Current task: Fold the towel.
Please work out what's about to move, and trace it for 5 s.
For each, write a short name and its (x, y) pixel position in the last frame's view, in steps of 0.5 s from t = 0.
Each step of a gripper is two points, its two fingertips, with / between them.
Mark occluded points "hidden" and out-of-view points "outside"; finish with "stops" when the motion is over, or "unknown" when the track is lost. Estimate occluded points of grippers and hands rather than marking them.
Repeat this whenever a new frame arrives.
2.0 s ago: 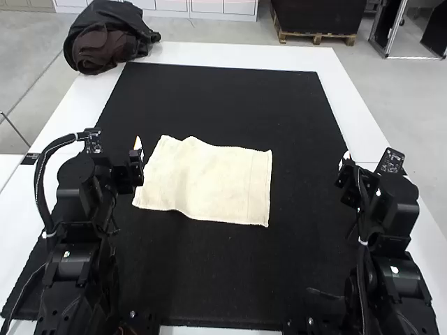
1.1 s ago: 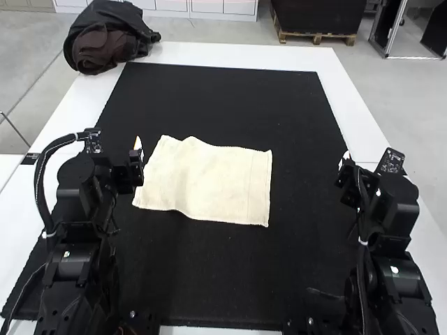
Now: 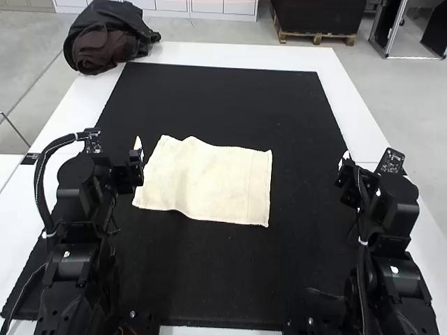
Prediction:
robot's left gripper: (104, 145)/(138, 140) (104, 145)/(138, 140) (104, 145)/(138, 140) (104, 145)/(138, 140) (103, 143)/(138, 139) (90, 109)/(131, 115) (84, 51)/(127, 58) (102, 77)/(137, 82) (119, 136)/(149, 142) (129, 140)/(156, 145) (136, 146)/(162, 150)
robot's right gripper: (349, 152)/(384, 165) (349, 152)/(384, 165) (349, 152)/(384, 165) (349, 152)/(384, 166) (349, 152)/(384, 165) (337, 140)/(377, 132) (348, 73)/(389, 66) (319, 97)/(348, 96) (283, 144)/(308, 139) (274, 157)/(297, 154) (262, 155)/(284, 153)

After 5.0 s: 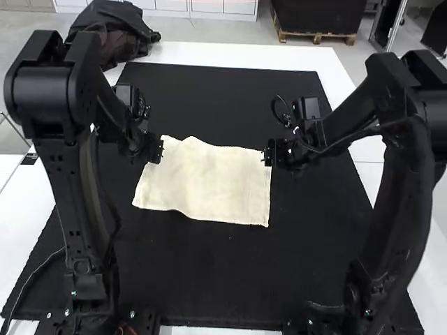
cream towel: (207, 181) (207, 181) (207, 181) (207, 181) (207, 181) (207, 181) (207, 182) (207, 183) (207, 187) (207, 193) (206, 199)
robot's left gripper: (136, 146)/(162, 150) (139, 143)/(164, 147) (141, 150)/(165, 153) (142, 151)/(164, 153) (154, 151)/(154, 151) (155, 140)/(155, 140) (149, 135)/(149, 135) (145, 141)/(145, 141) (143, 146)/(143, 146) (142, 155)/(142, 155) (143, 168)/(143, 168)
robot's right gripper: (262, 155)/(284, 153) (258, 157)/(279, 155) (253, 158)/(273, 155) (253, 158)/(273, 155) (262, 160)/(262, 160) (263, 151)/(263, 151) (266, 149)/(266, 149) (271, 153)/(271, 153) (273, 154)/(274, 154) (273, 177)/(273, 177) (275, 193)/(275, 193)

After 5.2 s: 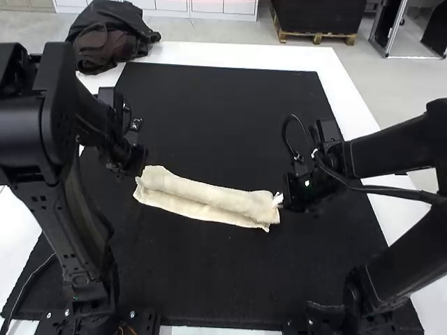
cream towel: (205, 200) (205, 200) (205, 200) (205, 200) (205, 200) (205, 200) (205, 197) (201, 191) (192, 189) (185, 187) (176, 186)
robot's left gripper: (143, 168)/(143, 168) (125, 178)/(151, 183) (123, 170)/(151, 175) (122, 156)/(150, 159) (120, 149)/(149, 151) (120, 149)/(149, 151) (120, 150)/(149, 151) (119, 147)/(149, 148) (107, 141)/(137, 142) (73, 144)/(106, 139) (71, 144)/(105, 139)
robot's right gripper: (275, 199)/(275, 199) (271, 201)/(285, 200) (267, 200)/(288, 199) (263, 202)/(284, 200) (259, 203)/(279, 200) (264, 205)/(264, 205) (267, 188)/(267, 188) (251, 169)/(251, 169) (228, 164)/(228, 164) (203, 160)/(203, 160) (181, 158)/(181, 158)

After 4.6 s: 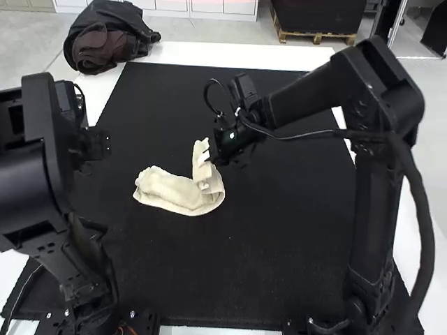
cream towel: (184, 187) (175, 186) (170, 183) (164, 185) (162, 188) stops
robot's left gripper: (71, 144)/(105, 139) (72, 144)/(106, 139) (72, 144)/(105, 139) (71, 144)/(105, 139) (65, 140)/(100, 134) (65, 139)/(100, 133) (65, 139)/(100, 132) (65, 138)/(100, 132) (65, 138)/(100, 130) (67, 137)/(101, 130) (69, 140)/(103, 133)
robot's right gripper: (200, 159)/(200, 159) (175, 158)/(175, 158) (160, 154)/(160, 154) (147, 159)/(147, 159) (130, 152)/(148, 149) (145, 166)/(145, 166) (139, 161)/(139, 161) (138, 168)/(138, 168) (142, 176)/(142, 176) (144, 183)/(144, 183) (145, 107)/(145, 107)

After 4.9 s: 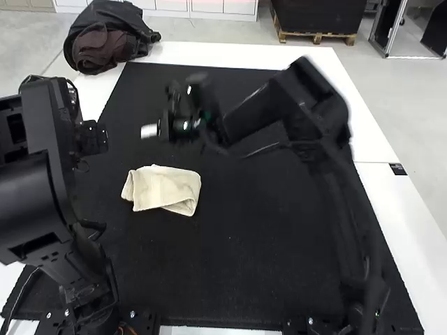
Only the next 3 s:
robot's left gripper: (67, 139)/(102, 131) (87, 107)/(121, 102) (111, 68)/(145, 65) (102, 36)/(140, 34) (76, 34)/(122, 33) (51, 36)/(104, 35) (81, 86)/(126, 89)
robot's right gripper: (142, 126)/(142, 126) (170, 36)/(170, 36) outside outside (377, 17)/(405, 5) (413, 5)/outside (357, 99)/(397, 108)

